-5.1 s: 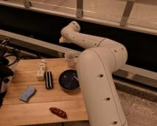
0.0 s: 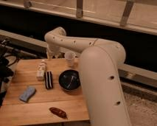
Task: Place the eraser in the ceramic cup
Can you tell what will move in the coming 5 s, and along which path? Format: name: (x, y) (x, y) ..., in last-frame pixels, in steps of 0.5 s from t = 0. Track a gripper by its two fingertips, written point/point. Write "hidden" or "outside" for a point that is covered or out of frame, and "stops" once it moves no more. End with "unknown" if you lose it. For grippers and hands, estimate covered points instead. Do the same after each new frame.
robot's right gripper: (47, 62)/(56, 58) (41, 64)/(57, 58) (38, 70)/(55, 63) (37, 75)/(54, 69) (37, 75)/(54, 69) (40, 75)/(57, 70) (43, 75)/(60, 71) (45, 75)/(61, 72) (43, 76)/(59, 73) (36, 80)/(53, 75) (37, 83)/(49, 79)

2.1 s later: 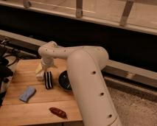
black and white striped eraser: (49, 80) (49, 80) (49, 80) (49, 80) (49, 80) (49, 80) (49, 79) (51, 76) (52, 73) (54, 69) (55, 66)
robot's right gripper: (37, 75)/(54, 69) (41, 75)/(58, 70) (44, 75)/(61, 72) (45, 75)/(61, 72) (42, 77)/(58, 73) (36, 81)/(52, 76) (38, 82)/(48, 79) (42, 80)/(44, 80) (43, 80)/(44, 80) (43, 79)/(44, 79) (43, 76)/(44, 75)

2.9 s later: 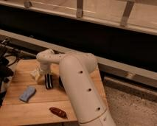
black and white striped eraser: (49, 80) (50, 77) (52, 73) (54, 70) (55, 66) (57, 63) (58, 59) (60, 56) (61, 52) (63, 49) (65, 45)
robot's right gripper: (37, 83)/(49, 79) (41, 81)/(45, 80) (43, 80)/(44, 80) (43, 79)/(44, 79) (43, 77)/(43, 77) (45, 65)/(46, 64) (45, 54)/(46, 54) (42, 55)/(43, 55) (44, 49)/(45, 49) (53, 41)/(54, 40) (61, 42)/(62, 42)

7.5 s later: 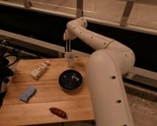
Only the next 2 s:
black and white striped eraser: (68, 44) (71, 44) (71, 46) (70, 50) (70, 52)
robot's right gripper: (66, 40)/(67, 40) (69, 40)/(70, 40) (71, 42)/(72, 42) (69, 46)/(70, 46) (69, 48)/(70, 48)

